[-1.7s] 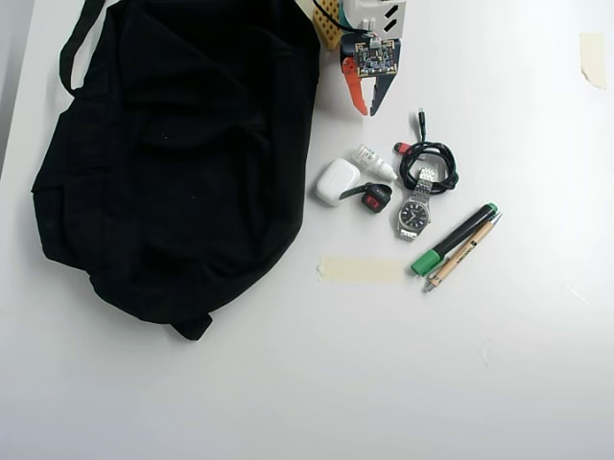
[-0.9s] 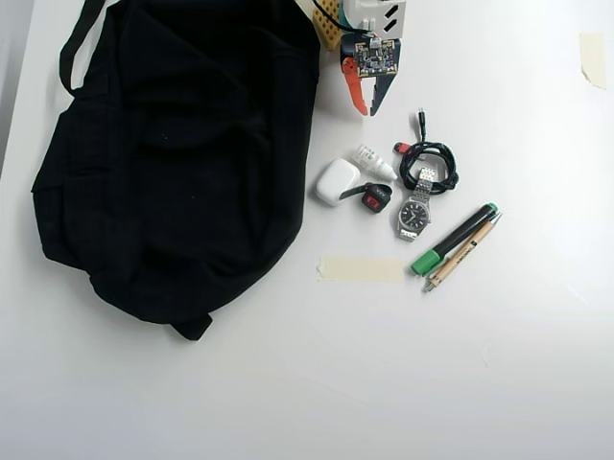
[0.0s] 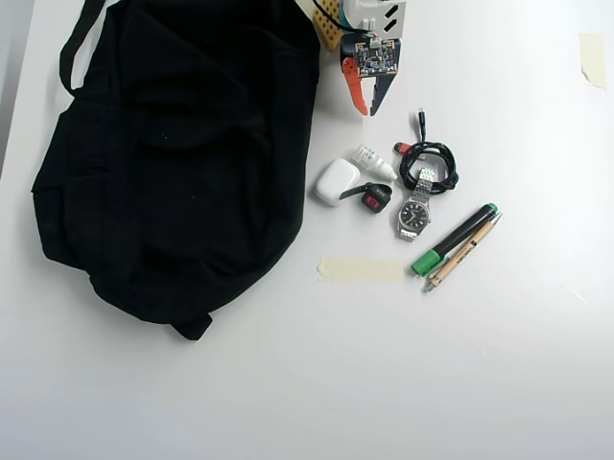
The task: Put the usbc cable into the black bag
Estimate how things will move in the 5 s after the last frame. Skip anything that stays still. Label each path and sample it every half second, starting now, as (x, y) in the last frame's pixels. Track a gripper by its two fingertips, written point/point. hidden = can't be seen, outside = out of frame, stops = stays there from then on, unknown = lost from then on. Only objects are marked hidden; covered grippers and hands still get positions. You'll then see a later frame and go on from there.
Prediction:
orange and grey gripper: (366, 115)/(372, 116) (366, 115)/(372, 116) (366, 115)/(372, 116) (374, 121)/(380, 122) (389, 119)/(395, 120) (399, 123)/(406, 125) (414, 127)/(427, 132) (426, 125)/(451, 137) (412, 129)/(444, 149) (397, 131)/(428, 158) (383, 135)/(423, 165)

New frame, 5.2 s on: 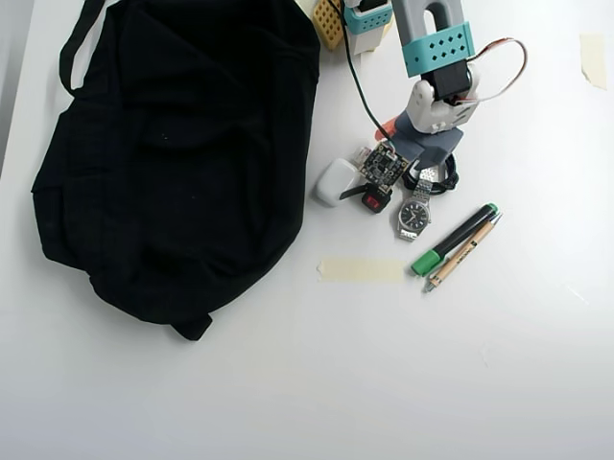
coiled black USB-C cable: (429, 165) (433, 169) (440, 176) (448, 183) (453, 187) (460, 193) (452, 182) (419, 161) (370, 133) (321, 104) (248, 103)
silver wristwatch: (416, 208) (417, 209) (420, 213) (423, 218) (425, 220) (423, 221) (419, 221) (416, 222) (413, 225) (411, 227) (410, 228)
orange and grey gripper: (377, 137)/(423, 168) (377, 148)/(426, 174) (398, 160)/(433, 179) (420, 172)/(440, 183) (433, 180)/(444, 186) (436, 183)/(442, 188) (429, 173)/(435, 177) (395, 150)/(402, 155) (343, 119)/(351, 126) (291, 88)/(300, 97) (222, 79)/(229, 90)

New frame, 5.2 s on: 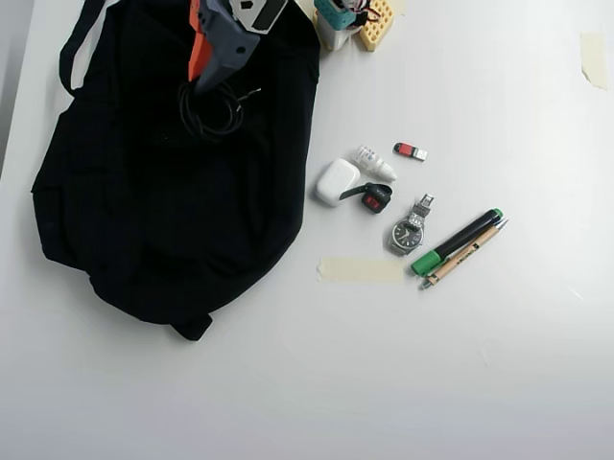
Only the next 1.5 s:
coiled black USB-C cable: (213, 109) (184, 151) stops
orange and grey gripper: (190, 81)/(196, 93) (249, 105)/(257, 110) (298, 111)/(305, 114) (346, 116)/(352, 117)

